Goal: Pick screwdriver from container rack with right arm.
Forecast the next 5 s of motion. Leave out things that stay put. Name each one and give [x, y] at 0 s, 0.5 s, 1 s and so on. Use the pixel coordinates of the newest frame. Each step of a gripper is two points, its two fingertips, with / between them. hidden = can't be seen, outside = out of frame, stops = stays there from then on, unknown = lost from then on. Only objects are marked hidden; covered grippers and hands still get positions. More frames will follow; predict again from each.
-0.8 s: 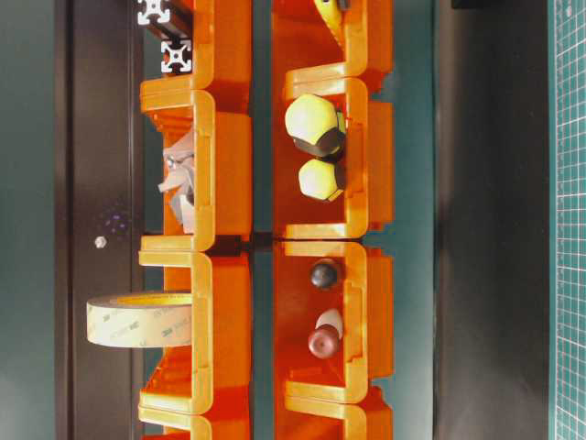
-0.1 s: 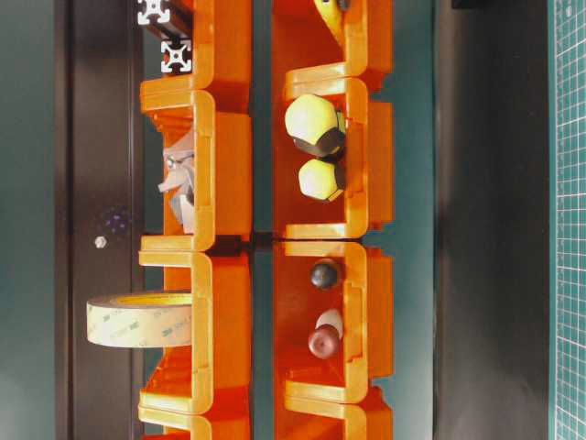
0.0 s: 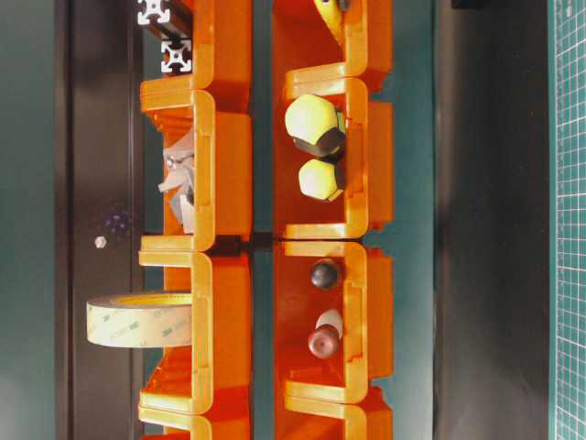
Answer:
large yellow and black screwdriver: [319, 128] [319, 128] [319, 128] [319, 128] [319, 128] [319, 128] [318, 126] [311, 120] [290, 94] [292, 41] [263, 19]
small yellow and black screwdriver: [322, 179] [322, 179] [322, 179] [322, 179] [322, 179] [323, 178] [323, 177] [325, 176] [326, 182] [322, 198] [323, 201]
black robot gripper: outside [146, 35]/[139, 50] outside [211, 40]/[160, 51] [295, 79]/[225, 90] [373, 117]/[287, 128] [362, 126]/[292, 135] [345, 127]/[288, 135] [318, 94]/[261, 104] [337, 33]/[273, 48] outside

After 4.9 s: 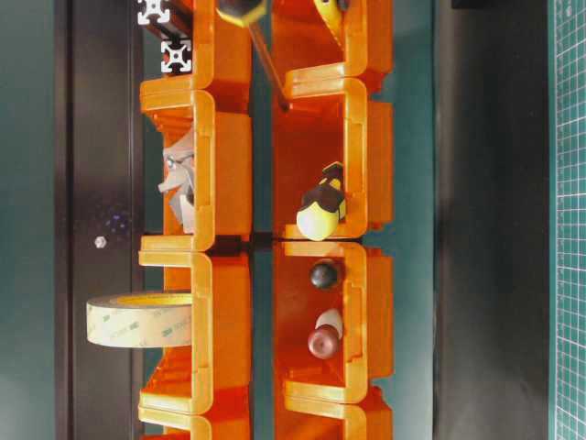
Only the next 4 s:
large yellow and black screwdriver: [244, 9] [360, 67] [476, 125] [566, 170] hidden hidden hidden hidden hidden
black robot gripper: outside outside outside [568, 158]/[541, 184] [571, 169]/[555, 193] [574, 180]/[569, 202] [577, 188]/[580, 209] outside outside

